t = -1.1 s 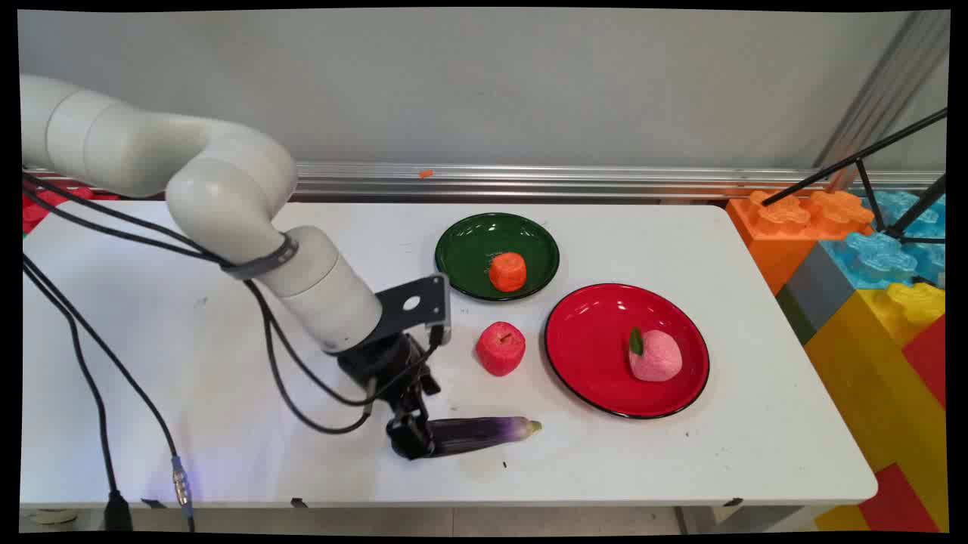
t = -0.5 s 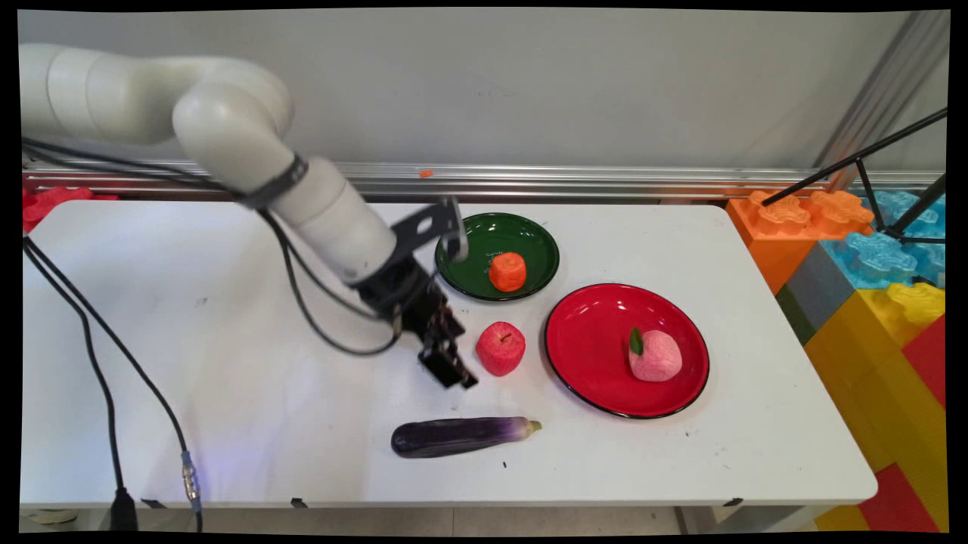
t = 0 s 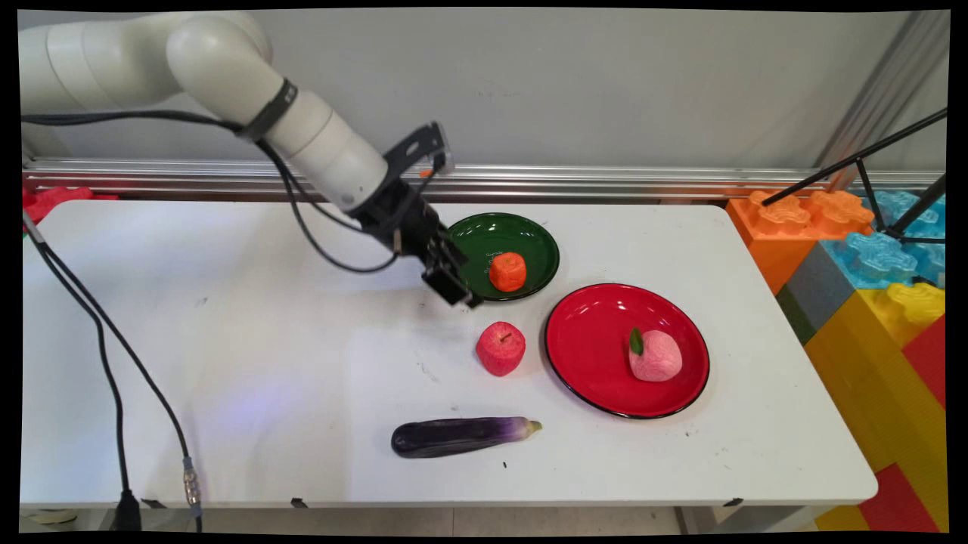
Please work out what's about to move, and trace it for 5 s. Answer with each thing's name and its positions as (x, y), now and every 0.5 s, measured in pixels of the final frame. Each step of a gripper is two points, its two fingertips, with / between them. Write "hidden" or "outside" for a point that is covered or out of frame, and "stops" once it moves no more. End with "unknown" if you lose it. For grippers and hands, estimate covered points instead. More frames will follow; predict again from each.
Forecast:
orange toy fruit: (508, 272) (508, 272) (508, 272) (508, 272) (508, 272) (508, 272) (508, 272) (509, 270) (510, 266) (512, 254) (516, 238)
black robot gripper: (476, 304)/(478, 274) (487, 265)/(486, 241) (498, 260)/(496, 238) (509, 263)/(506, 242) (512, 268)/(509, 247) (510, 274)/(508, 252) (510, 279)/(508, 255) (512, 278)/(510, 258) (514, 272)/(513, 255) (516, 258)/(515, 241) (521, 242)/(519, 224)

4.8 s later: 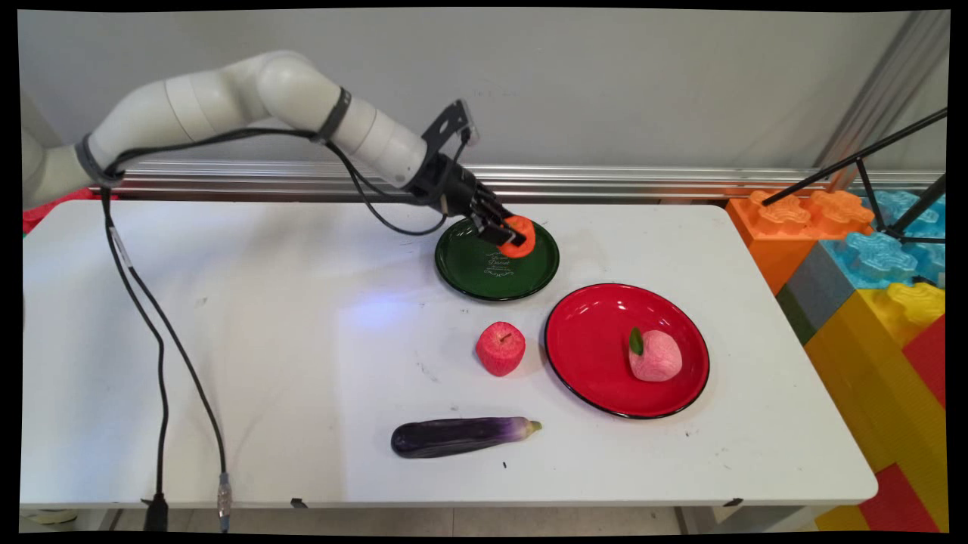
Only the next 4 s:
orange toy fruit: (516, 237) (516, 240) (496, 276) (457, 325) (430, 356) (424, 364) stops
black robot gripper: (520, 242)/(519, 224) (522, 243)/(520, 224) (500, 280)/(500, 257) (460, 332)/(464, 305) (431, 364)/(438, 335) (425, 373)/(433, 345) (430, 374)/(437, 347) stops

